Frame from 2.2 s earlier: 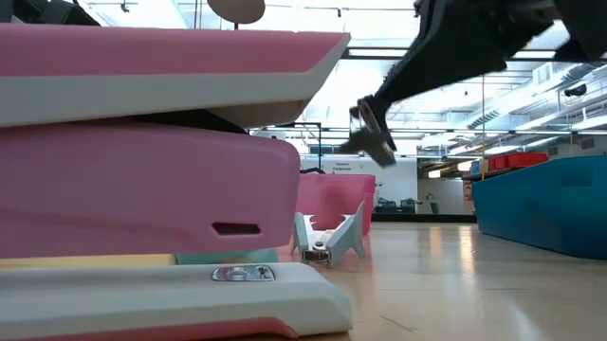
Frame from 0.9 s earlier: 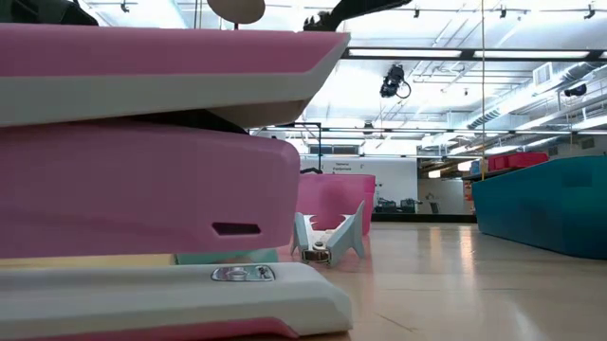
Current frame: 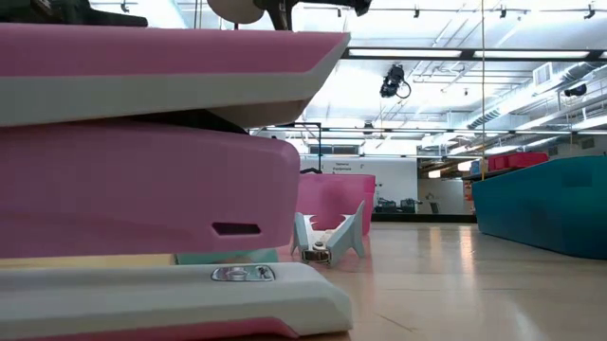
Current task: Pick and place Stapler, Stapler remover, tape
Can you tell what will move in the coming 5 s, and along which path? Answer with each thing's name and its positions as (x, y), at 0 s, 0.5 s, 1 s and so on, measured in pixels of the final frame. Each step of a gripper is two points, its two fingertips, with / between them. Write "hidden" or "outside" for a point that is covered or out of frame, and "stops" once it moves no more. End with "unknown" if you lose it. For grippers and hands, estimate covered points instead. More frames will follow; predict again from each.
dark brown staple remover: (276, 17) (270, 27) hidden hidden hidden hidden hidden hidden hidden (276, 1) (278, 1)
robot's left gripper: (156, 31)/(146, 19) (169, 27)/outside outside outside outside outside outside outside outside outside outside
robot's right gripper: outside (292, 18)/(292, 18) outside outside outside outside outside stops

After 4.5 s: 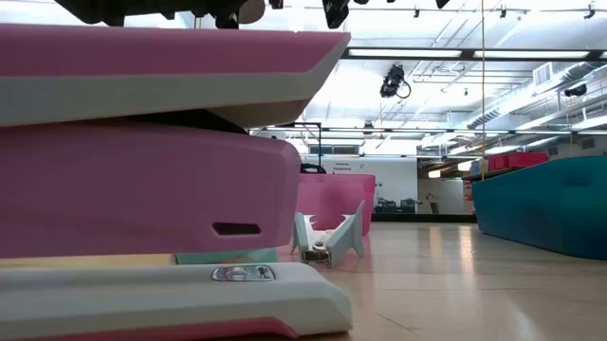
dark brown staple remover: (276, 1) (278, 1) (279, 2) (267, 16) hidden hidden hidden hidden hidden hidden hidden
robot's left gripper: outside outside outside (265, 4)/(265, 4) (233, 37)/(233, 37) (202, 89)/(202, 89) (175, 125)/(175, 125) (172, 128)/(172, 128) (175, 125)/(175, 126) (210, 82)/(205, 71) (213, 56)/(203, 41)
robot's right gripper: outside outside outside outside outside outside outside outside outside outside/(311, 3) outside/(325, 16)

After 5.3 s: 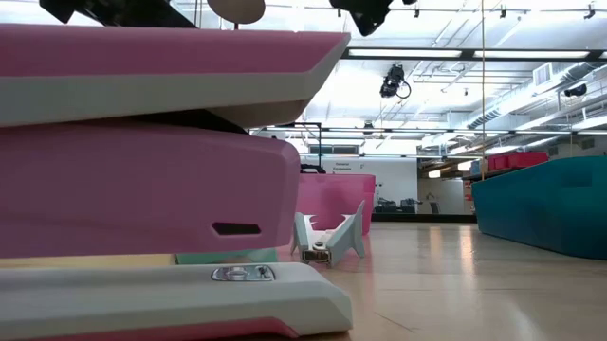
light grey staple remover: (328, 239) (328, 239) (328, 239) (328, 239) (328, 239) (328, 239) (328, 239) (329, 239) (332, 239) (325, 212) (311, 168)
robot's right gripper: outside/(334, 4) (344, 15)/(330, 30) (364, 85)/(338, 86) (381, 165)/(349, 151) (400, 168)/(361, 151) (393, 198)/(351, 178) (374, 209)/(344, 192) (373, 212)/(357, 203) (375, 213)/(351, 200) (358, 222)/(357, 221) (333, 161)/(332, 160)

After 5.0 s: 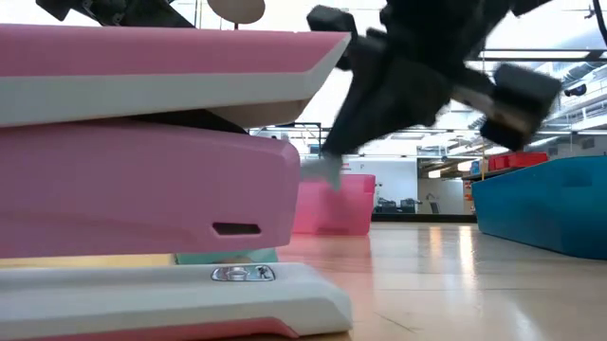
robot's left gripper: (213, 51)/(205, 34) (213, 51)/(205, 34) (221, 35)/(213, 19) outside outside outside outside outside outside outside outside
robot's right gripper: (333, 161)/(332, 160) (299, 13)/(299, 13) outside outside outside outside outside outside outside stops

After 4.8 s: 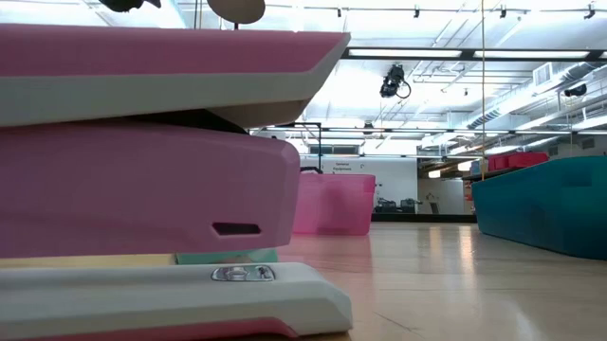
robot's left gripper: outside outside outside outside outside outside outside outside (199, 76)/(198, 76) (130, 120)/(130, 119) (129, 123)/(126, 121)

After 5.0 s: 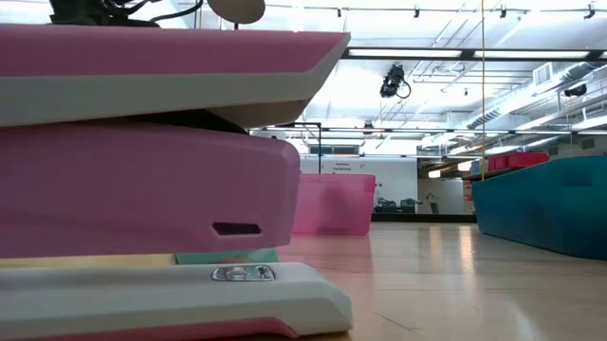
robot's left gripper: (129, 123)/(126, 121) (166, 108)/(156, 96) (188, 88)/(176, 71) (192, 85)/(181, 68) stops
robot's right gripper: outside outside outside outside (371, 47)/(371, 49) (417, 53)/(415, 54) (446, 52)/(445, 54) (453, 48)/(451, 50) (449, 83)/(448, 84) (456, 104)/(455, 106) (465, 110)/(464, 111)

